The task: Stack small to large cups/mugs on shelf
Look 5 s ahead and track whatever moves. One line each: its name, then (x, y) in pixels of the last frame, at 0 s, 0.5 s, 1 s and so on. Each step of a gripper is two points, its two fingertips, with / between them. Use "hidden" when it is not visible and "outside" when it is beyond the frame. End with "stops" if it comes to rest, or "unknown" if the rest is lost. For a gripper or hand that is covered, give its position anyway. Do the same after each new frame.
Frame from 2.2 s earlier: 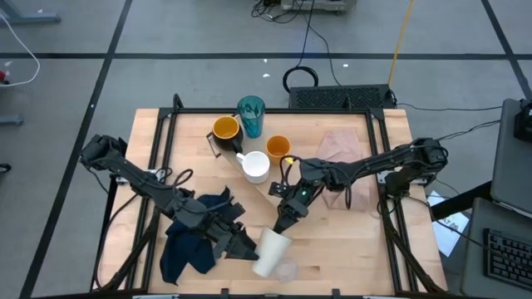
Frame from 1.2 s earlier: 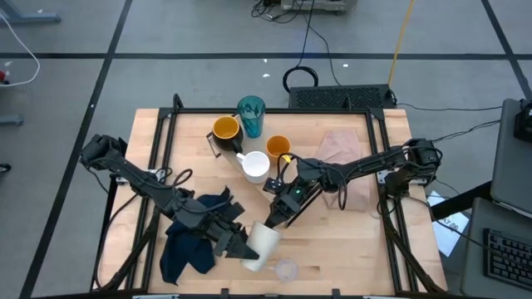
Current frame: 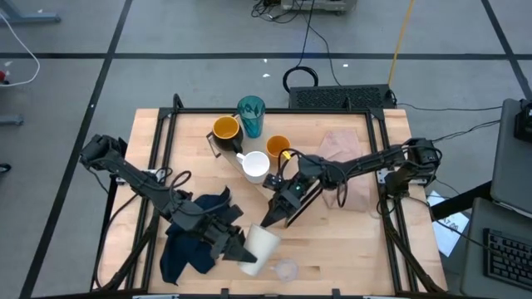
tall off-white cup: (259, 250) (258, 251) (266, 224) (274, 198) (269, 182) (268, 179) (275, 188) (279, 187) (283, 190) stops
robot's left gripper: (259, 256)/(256, 261) (258, 258)/(254, 264) (264, 246)/(260, 255) (277, 203)/(277, 215) (270, 181)/(277, 196) (267, 175)/(277, 190) (270, 184)/(281, 200) (275, 184)/(285, 199) (279, 185)/(288, 200) stops
robot's right gripper: (263, 225)/(261, 225) (267, 210)/(262, 212) (276, 166)/(268, 169) (327, 132)/(310, 132) (340, 132)/(322, 132) (339, 133)/(321, 133) stops

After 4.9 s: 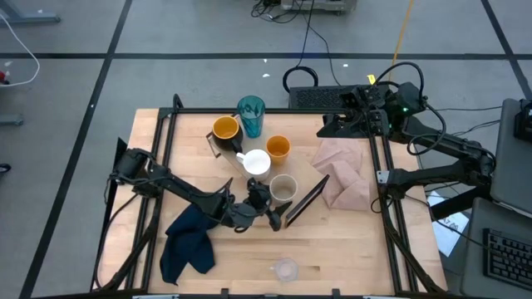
robot's left gripper: (282, 186)/(293, 202) (283, 191)/(293, 208) (284, 187)/(295, 206) (284, 191)/(294, 210) (282, 194)/(292, 214) (277, 196)/(287, 217) (272, 208)/(281, 230) (270, 236)/(269, 254) (268, 250)/(262, 264) (267, 255)/(261, 268) (258, 271)/(256, 282)
robot's right gripper: (336, 133)/(319, 134) (335, 134)/(319, 135) (335, 134)/(319, 135) (335, 134)/(319, 135) (335, 134)/(319, 135) (335, 134)/(319, 135) (335, 134)/(318, 134) (324, 143)/(309, 143) (320, 225)/(308, 218) (309, 262)/(308, 251) (313, 272)/(316, 263)

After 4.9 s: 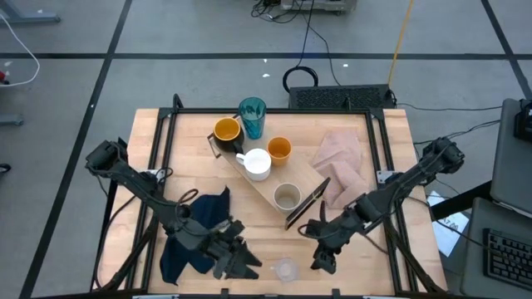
clear plastic measuring cup: (285, 270) (285, 270) (285, 270) (285, 270) (285, 270) (285, 270) (287, 269) (290, 268) (293, 267) (294, 270) (296, 256)
robot's left gripper: (262, 266)/(258, 278) (244, 262)/(250, 275) (254, 255)/(256, 273) (261, 255)/(263, 266) (265, 258)/(266, 272) (268, 257)/(268, 271) (274, 266)/(274, 280) (276, 267)/(277, 271) (281, 268)/(281, 268) (275, 271)/(275, 272) (277, 260)/(277, 260)
robot's right gripper: (312, 269)/(314, 259) (321, 283)/(323, 272) (331, 277)/(333, 266) (335, 275)/(338, 264) (333, 274)/(336, 264) (330, 271)/(334, 261) (330, 271)/(334, 261) (330, 270)/(334, 261) (329, 272)/(332, 263) (329, 269)/(329, 259) (318, 241)/(314, 233)

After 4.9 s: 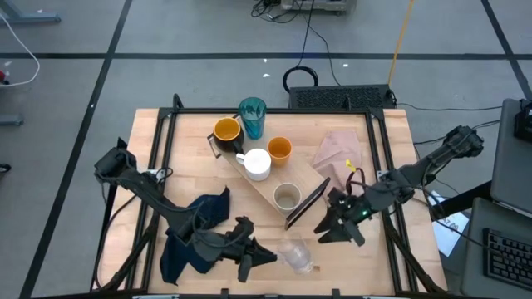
clear plastic measuring cup: (296, 255) (295, 258) (296, 254) (297, 252) (298, 251) (299, 252) (301, 244) (304, 230) (306, 215) (301, 187) (305, 162)
robot's left gripper: (276, 259)/(277, 260) (276, 262)/(276, 263) (277, 259)/(277, 260) (278, 257)/(278, 257) (279, 255)/(279, 255) (279, 255)/(279, 255) (280, 254)/(280, 257) (273, 268)/(273, 271) (273, 267)/(272, 271) (274, 262)/(274, 265) (274, 261)/(274, 265)
robot's right gripper: (318, 241)/(315, 233) (313, 255)/(309, 242) (307, 268)/(302, 255) (306, 270)/(299, 257) (305, 269)/(299, 258) (306, 270)/(301, 261) (307, 270)/(301, 261) (310, 270)/(303, 260) (311, 241)/(302, 229) (304, 199)/(300, 185) (303, 178)/(305, 162)

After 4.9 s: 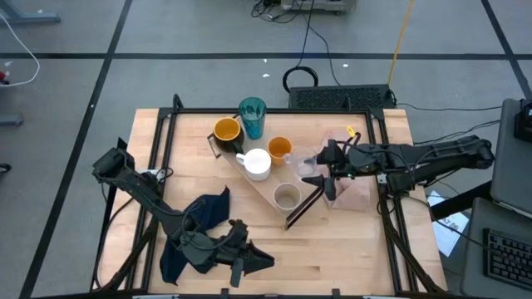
clear plastic measuring cup: (303, 162) (314, 164) (322, 171) (320, 168) (314, 162) (307, 160) (305, 167) (304, 166) (304, 163) stops
robot's left gripper: (274, 262)/(274, 265) (276, 245)/(276, 248) (277, 239)/(277, 240) (276, 237)/(276, 238) (278, 232)/(278, 233) (283, 233)/(282, 234) stops
robot's right gripper: (301, 178)/(303, 163) (313, 178)/(313, 160) (321, 182)/(318, 166) (320, 182)/(315, 167) (318, 172)/(310, 160) (307, 169)/(301, 158) (307, 179)/(300, 167) (304, 179)/(299, 166) (306, 176)/(301, 162) stops

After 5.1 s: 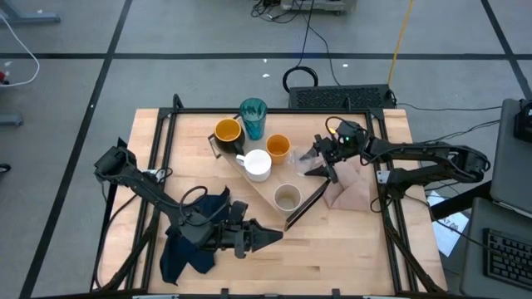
robot's left gripper: (283, 236)/(283, 237) (283, 238)/(283, 239) (283, 238)/(283, 240) (283, 238)/(283, 240) (284, 237)/(284, 238) (284, 237)/(284, 238) (284, 237)/(284, 238) (287, 229)/(287, 231) (271, 196)/(271, 200) (222, 154)/(223, 158) (204, 142)/(204, 142)
robot's right gripper: (305, 174)/(301, 161) (308, 180)/(301, 166) (309, 181)/(301, 167) (308, 181)/(300, 163) (311, 181)/(301, 162) (312, 181)/(303, 162) (320, 173)/(310, 154) (336, 160)/(325, 140) (354, 152)/(335, 139) (379, 147)/(369, 137) (370, 136)/(370, 136)

